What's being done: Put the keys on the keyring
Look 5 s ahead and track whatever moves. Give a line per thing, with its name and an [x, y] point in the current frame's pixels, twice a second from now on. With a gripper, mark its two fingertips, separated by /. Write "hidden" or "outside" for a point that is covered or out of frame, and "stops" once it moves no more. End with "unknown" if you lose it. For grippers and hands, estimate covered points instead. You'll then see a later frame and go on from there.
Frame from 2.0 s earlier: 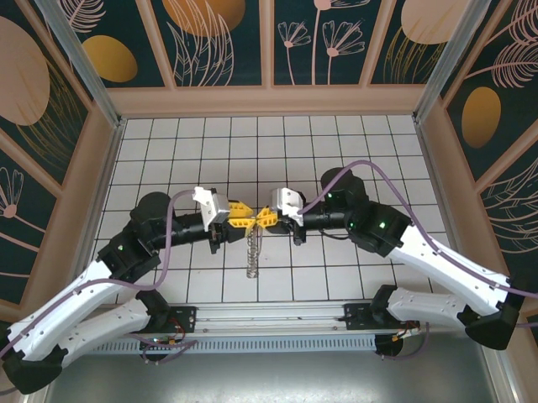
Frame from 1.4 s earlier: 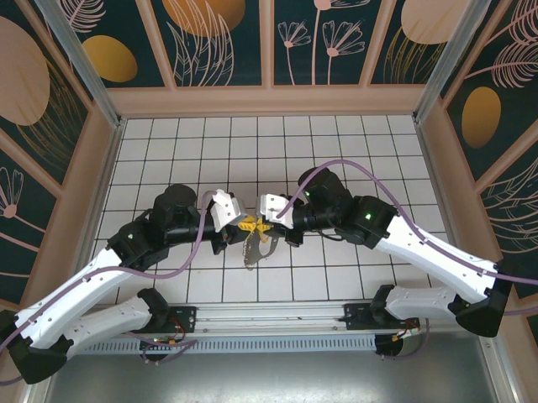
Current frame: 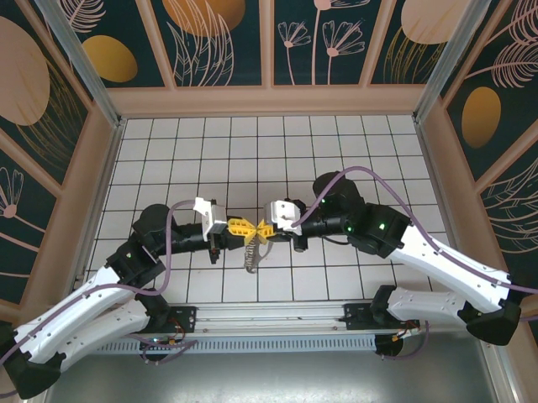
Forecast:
metal keyring plate with rings: [256, 250] [252, 236] [261, 247] [257, 247] [251, 249] [250, 247] [250, 246] [249, 247] [247, 247] [241, 249] [231, 254]
robot's right gripper: [259, 232]/[259, 231] [261, 227]/[261, 227] [262, 229]/[262, 229] [256, 235]/[256, 232] [257, 239]/[256, 235] [258, 243]/[257, 240] [268, 245]/[268, 233] [259, 244]/[258, 232] [257, 237]/[257, 232] [254, 235]/[254, 235] [250, 234]/[250, 234]

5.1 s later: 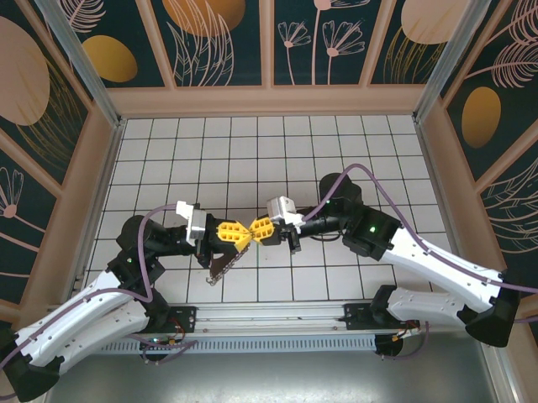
metal keyring plate with rings: [229, 256] [240, 254] [244, 255] [245, 260] [248, 259] [255, 231] [262, 204] [263, 214] [265, 223] [266, 233] [266, 233]
key with yellow tag: [255, 236] [255, 238] [251, 242] [253, 243] [255, 240] [258, 220] [261, 200] [258, 213] [254, 227] [250, 240] [250, 240]
robot's left gripper: [252, 235]/[252, 235] [249, 236]/[249, 236] [248, 236]/[248, 236] [249, 235]/[249, 235] [250, 224]/[250, 224] [254, 202]/[254, 202] [263, 195]/[263, 195] [266, 200]/[266, 200] [248, 238]/[251, 240] [235, 214]/[257, 223] [179, 172]/[209, 167]
robot's right gripper: [249, 235]/[249, 235] [251, 234]/[251, 234] [257, 237]/[256, 228] [259, 243]/[257, 228] [259, 237]/[260, 221] [285, 213]/[297, 197] [294, 209]/[309, 193] [303, 203]/[322, 186] [304, 199]/[323, 182] [306, 198]/[331, 180] [353, 191]/[383, 191]

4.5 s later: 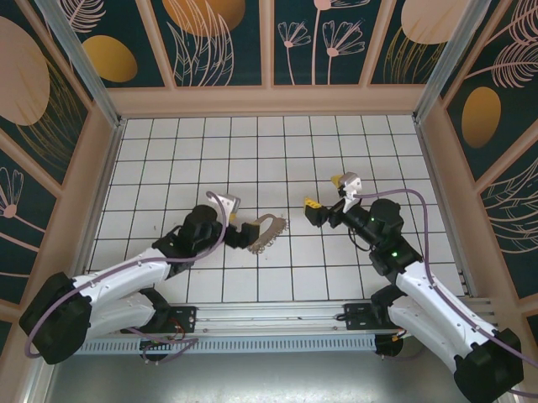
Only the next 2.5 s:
robot's left gripper: [236, 215]/[257, 225] [180, 171]/[210, 167] [151, 172]/[182, 164] [141, 172]/[171, 164] [140, 185]/[170, 178] [142, 187]/[172, 181]
robot's right gripper: [306, 198]/[331, 180] [352, 191]/[382, 190] [359, 190]/[387, 191] [364, 181]/[392, 185] stops

